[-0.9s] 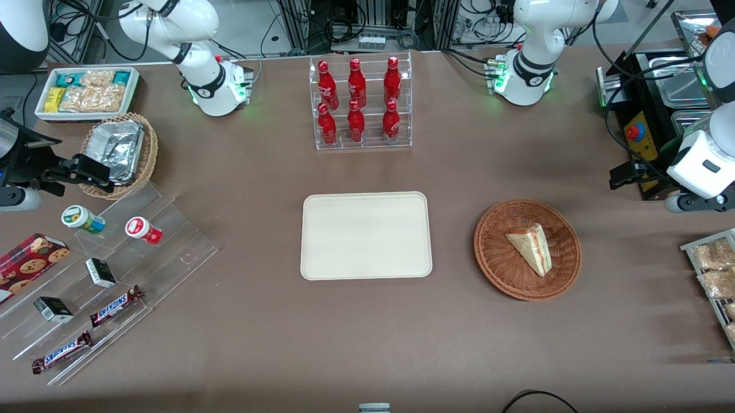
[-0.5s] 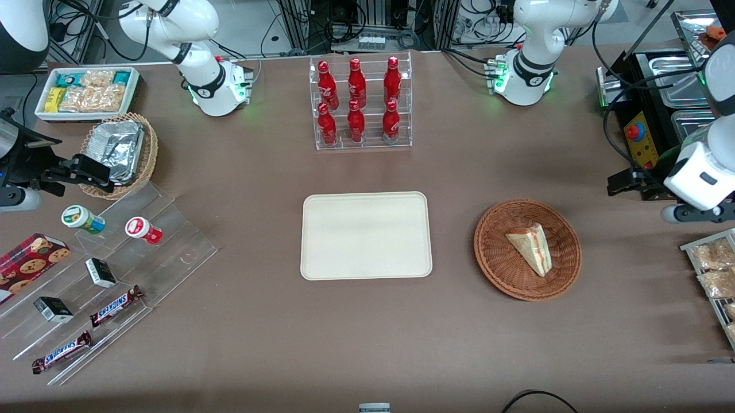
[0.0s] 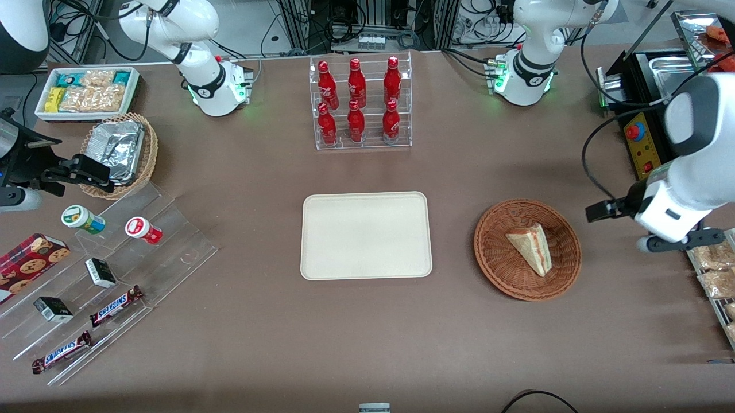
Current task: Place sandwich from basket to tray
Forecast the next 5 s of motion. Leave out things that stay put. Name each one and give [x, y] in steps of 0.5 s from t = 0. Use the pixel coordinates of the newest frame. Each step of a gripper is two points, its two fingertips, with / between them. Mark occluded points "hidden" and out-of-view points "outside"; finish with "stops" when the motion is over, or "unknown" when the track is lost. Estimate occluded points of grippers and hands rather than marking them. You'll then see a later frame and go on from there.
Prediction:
triangular sandwich: [532, 248] [532, 248] [532, 248] [532, 248] [532, 248] [534, 250] [528, 244] [495, 242] [428, 239] [393, 237] [381, 237]
gripper: [590, 218]/[630, 211] [552, 246]/[582, 230] [529, 249]/[556, 233] [521, 248]/[548, 233] [521, 241]/[547, 228] [530, 240]/[540, 234] [539, 230]/[544, 227] [499, 227]/[505, 225] [418, 221]/[423, 220] [393, 223]/[398, 222] [378, 223]/[383, 223]

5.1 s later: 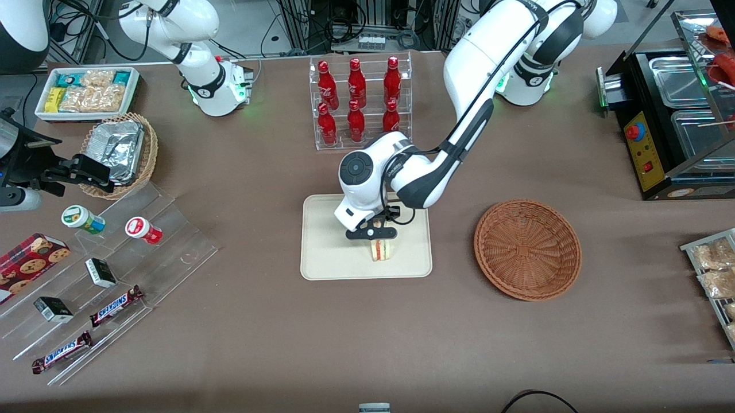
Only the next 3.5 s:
gripper: [378, 223]/[382, 222] [367, 226]/[388, 225] [386, 221]/[422, 214] [456, 217]/[497, 204] [522, 213]/[566, 203] [583, 195]/[629, 190] [589, 174]/[633, 173] [609, 162]/[655, 162]

